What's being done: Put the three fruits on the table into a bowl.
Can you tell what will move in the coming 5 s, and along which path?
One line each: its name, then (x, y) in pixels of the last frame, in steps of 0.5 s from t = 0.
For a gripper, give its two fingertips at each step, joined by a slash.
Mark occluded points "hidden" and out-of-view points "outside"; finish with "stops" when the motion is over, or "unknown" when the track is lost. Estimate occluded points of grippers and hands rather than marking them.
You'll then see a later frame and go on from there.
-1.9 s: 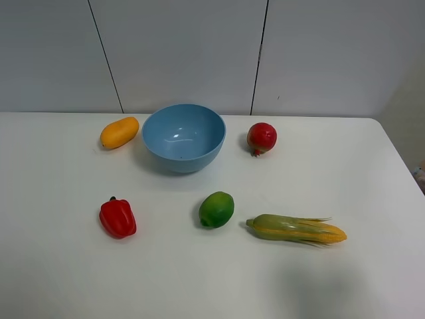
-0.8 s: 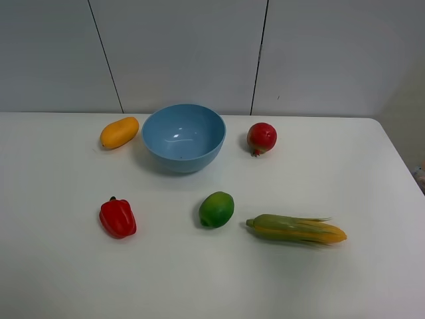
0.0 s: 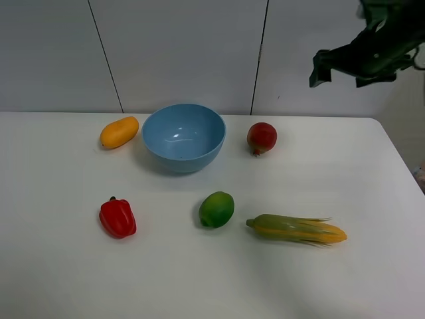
red pomegranate: (262, 138) (262, 138) (262, 138) (262, 125) (262, 94) (228, 110) (195, 126) (190, 142) (188, 145) (196, 143) (182, 137)
green lime: (216, 209) (216, 209) (216, 209) (216, 209) (216, 209) (216, 209) (216, 209) (216, 209) (216, 209) (216, 209) (209, 213)
right gripper: (311, 86)/(358, 86) (259, 113)/(297, 111) (243, 127)/(280, 129) (240, 125)/(276, 127) (245, 92)/(278, 97) (213, 107)/(247, 107) (181, 121)/(217, 117) (167, 118)/(208, 110) (182, 149)/(226, 138) (186, 190)/(233, 187) (185, 210)/(230, 211)

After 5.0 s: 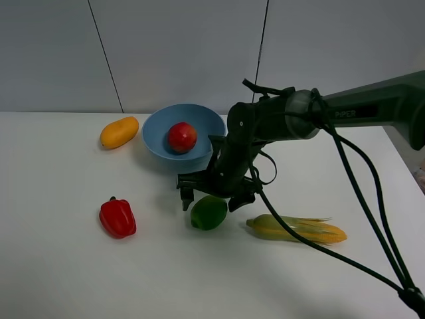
red pomegranate: (182, 137) (195, 145) (187, 138) (188, 141) (188, 144) (186, 147) (182, 148) stops
green lime: (209, 213) (206, 211) (207, 213) (205, 173) (203, 133) (199, 115) (192, 125) (185, 135) stops
right gripper: (185, 210)/(230, 211) (185, 211)/(231, 213) (187, 219)/(229, 221) (186, 179)/(225, 179) (185, 139)/(221, 138) (194, 102)/(226, 103) (218, 69)/(244, 75) (240, 37)/(260, 49) outside outside outside

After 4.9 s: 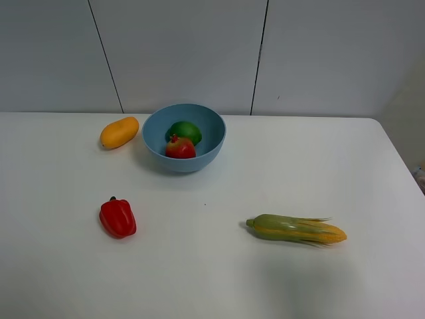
left gripper: outside outside outside outside outside (30, 96)/(7, 100) (86, 104)/(43, 109) (109, 117)/(72, 116) (126, 129)/(98, 122) (133, 138)/(107, 127) (133, 137)/(108, 126)

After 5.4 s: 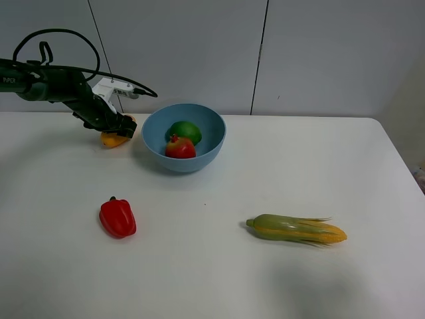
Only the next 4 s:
red pomegranate: (180, 150) (180, 150) (180, 150) (177, 149) (173, 148) stops
orange mango: (118, 132) (141, 122) (164, 113) (186, 125) (199, 144) (199, 148) stops
left gripper: (131, 136)/(110, 126) (154, 127)/(130, 117) (178, 117)/(150, 108) (195, 118)/(162, 110) (179, 78)/(136, 72) (144, 16)/(94, 9) outside outside outside

